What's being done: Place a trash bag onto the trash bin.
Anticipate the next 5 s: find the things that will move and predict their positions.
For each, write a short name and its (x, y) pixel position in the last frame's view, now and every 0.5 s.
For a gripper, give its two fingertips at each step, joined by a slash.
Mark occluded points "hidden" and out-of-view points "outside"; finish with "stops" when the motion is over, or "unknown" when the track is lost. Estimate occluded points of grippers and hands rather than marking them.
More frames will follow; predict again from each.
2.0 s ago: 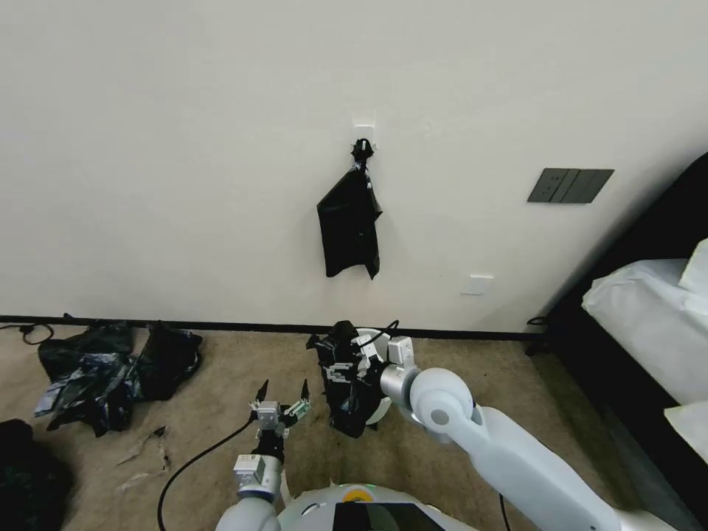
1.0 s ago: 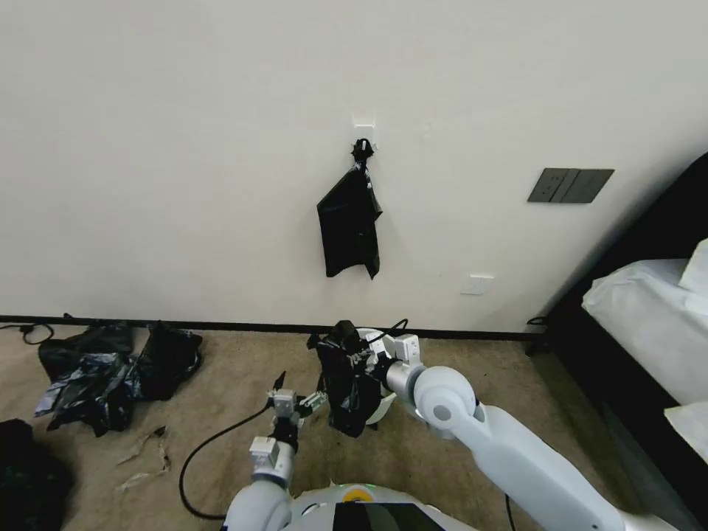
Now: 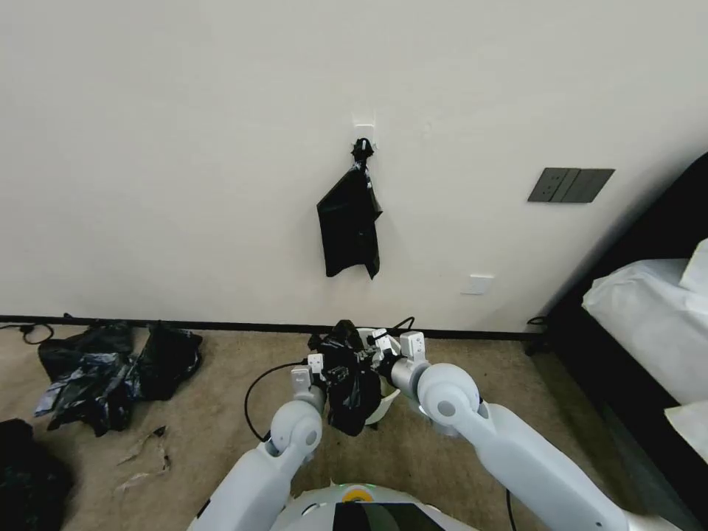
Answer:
black trash bag: (348, 376) (345, 369) (345, 371) (344, 369) (346, 361) (352, 355) (351, 351) (341, 350) (346, 355) (350, 356) (354, 361)
pale green trash bin: (358, 377) (361, 377) (361, 377) (359, 374) (349, 364) (342, 360) (341, 355) (334, 351) (344, 355) (348, 356) (354, 361)
robot's left gripper: (316, 365)/(345, 361) (325, 371)/(343, 368) (333, 373)/(335, 373) (327, 367)/(327, 367) (313, 359)/(314, 359) (306, 355)/(307, 355) (305, 350)/(305, 350) (299, 345)/(299, 345) (306, 345)/(307, 344) (310, 344)/(310, 344) (314, 347)/(315, 347)
robot's right gripper: (352, 349)/(352, 349) (354, 346)/(354, 346) (355, 346)/(355, 346) (365, 341)/(365, 341) (397, 340)/(397, 340) (408, 345)/(406, 346) (413, 330)/(393, 344) (410, 319)/(376, 341) (391, 319)/(372, 355) (382, 338)/(373, 363) (382, 347)/(377, 365)

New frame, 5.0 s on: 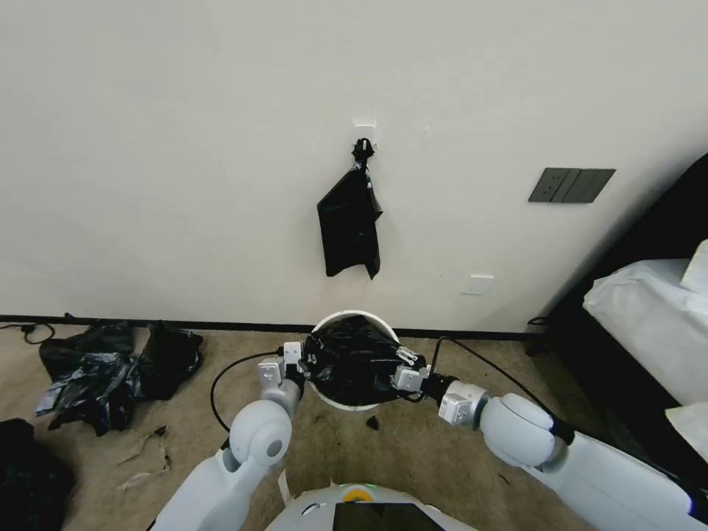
black trash bag: (354, 361) (356, 362) (359, 367) (361, 370) (355, 368) (354, 369) (357, 373) (358, 377) (359, 381) (355, 381) (351, 381)
pale green trash bin: (354, 361) (354, 362) (360, 372) (363, 380) (357, 375) (355, 373) (359, 379) (362, 387) (364, 393) stops
robot's left gripper: (314, 347)/(315, 347) (314, 348)/(315, 348) (313, 351)/(314, 351) (325, 362)/(326, 362) (319, 362)/(320, 362) (314, 358)/(315, 358) (319, 360)/(320, 360) (321, 364)/(322, 364) (327, 364)/(327, 364) (336, 359)/(336, 359) (329, 359)/(330, 359)
robot's right gripper: (382, 347)/(377, 365) (381, 361)/(381, 361) (374, 340)/(374, 340) (394, 325)/(394, 325) (399, 309)/(387, 318) (388, 318)/(370, 355) (380, 327)/(372, 351) (374, 341)/(373, 342) (387, 314)/(387, 314) (398, 335)/(398, 335) (401, 338)/(396, 342)

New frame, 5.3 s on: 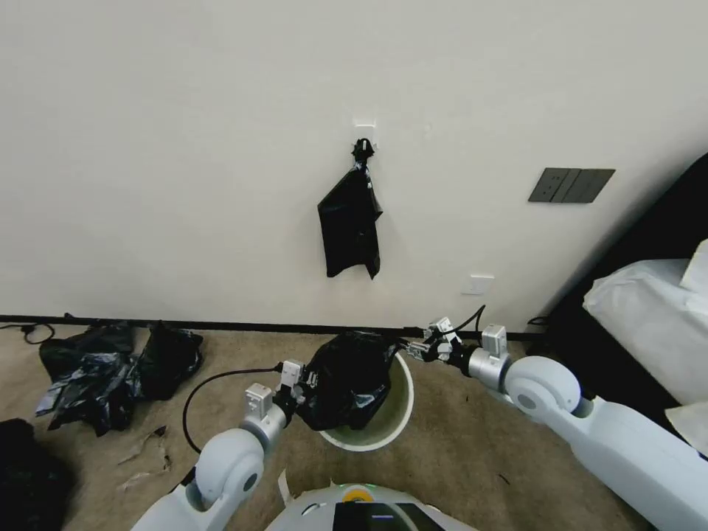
black trash bag: (348, 381) (340, 369) (343, 364) (344, 366) (348, 361) (351, 357) (354, 353) (351, 352) (349, 351) (347, 346) (345, 334)
pale green trash bin: (361, 393) (353, 379) (358, 375) (360, 377) (357, 374) (354, 371) (351, 368) (347, 365) (342, 361) (340, 355) (340, 345)
robot's left gripper: (321, 360)/(322, 360) (314, 354)/(315, 354) (318, 352)/(319, 352) (318, 354)/(319, 354) (316, 352)/(317, 352) (314, 354)/(315, 354) (312, 346)/(312, 346) (309, 340)/(310, 340) stops
robot's right gripper: (406, 328)/(393, 337) (417, 316)/(391, 330) (399, 340)/(370, 345) (387, 343)/(370, 346) (381, 346)/(379, 346) (404, 332)/(404, 332) (414, 348)/(414, 348) (405, 367)/(405, 367) (413, 359)/(413, 359) (408, 371)/(408, 371) (407, 372)/(400, 372)

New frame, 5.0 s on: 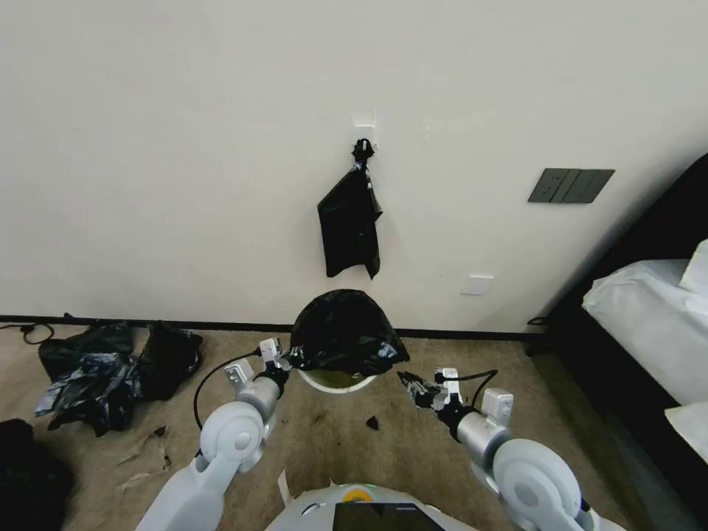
black trash bag: (345, 334) (348, 341) (350, 347) (352, 350) (353, 352) (355, 355) (354, 353) (353, 351) (346, 348) (340, 348) (346, 355)
pale green trash bin: (340, 345) (344, 351) (349, 356) (350, 358) (352, 360) (353, 361) (352, 356) (352, 351) (346, 349) (341, 348) (346, 354)
robot's right gripper: (407, 372)/(400, 372) (430, 351)/(404, 354) (396, 346)/(366, 370) (391, 358)/(370, 375) (382, 368)/(375, 374) (378, 371)/(378, 372) (373, 394)/(373, 394) (359, 420)/(359, 420) (370, 407)/(368, 409) (371, 396)/(354, 420) (364, 402)/(346, 429)

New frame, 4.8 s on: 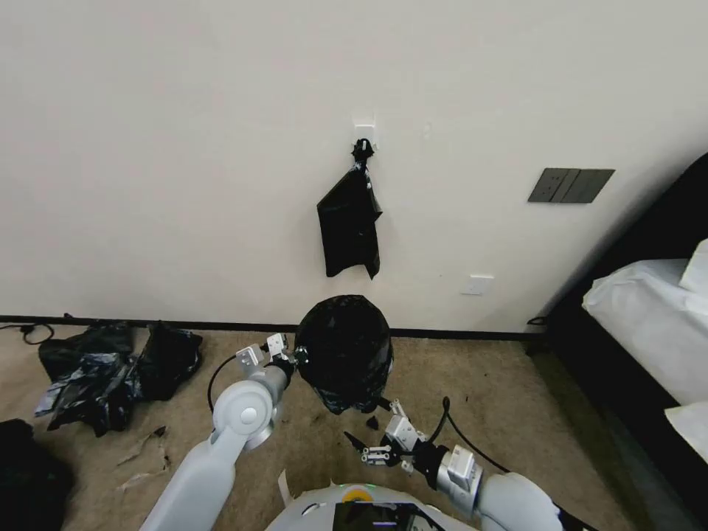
robot's right gripper: (371, 397)/(348, 433) (359, 410)/(350, 424) (363, 410)/(363, 410) (370, 407)/(370, 407) (378, 406)/(377, 407) (367, 410)/(352, 420) (372, 406)/(351, 415) (363, 408)/(356, 410) (365, 405)/(365, 405) (371, 404)/(371, 404) (376, 404)/(364, 409)

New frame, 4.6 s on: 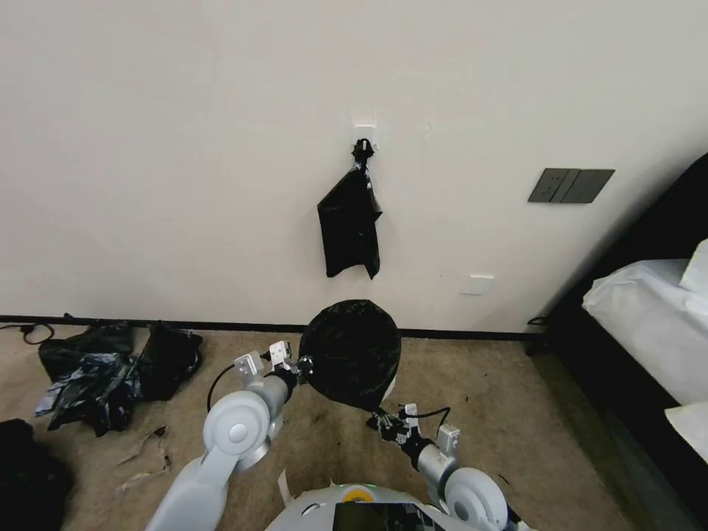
black trash bag: (351, 354) (340, 348) (344, 354) (354, 363) (364, 372) (368, 372) (375, 373) (378, 373) (378, 374) (371, 375) (365, 376)
pale green trash bin: (352, 356) (342, 350) (344, 355) (354, 364) (364, 372) (368, 372) (375, 373) (378, 373) (378, 374) (371, 375) (365, 376)
robot's left gripper: (313, 353)/(313, 353) (305, 346)/(305, 346) (303, 350)/(303, 350) (325, 359)/(326, 359) (328, 360)/(328, 360) (332, 359)/(333, 359) stops
robot's right gripper: (371, 405)/(371, 405) (379, 404)/(364, 409) (378, 397)/(366, 403) (374, 379)/(374, 379) (361, 365)/(361, 365) (366, 366)/(366, 366) (366, 368)/(365, 368) (363, 371)/(363, 371) (366, 373)/(366, 373) (365, 375)/(365, 375) (363, 368)/(355, 370)

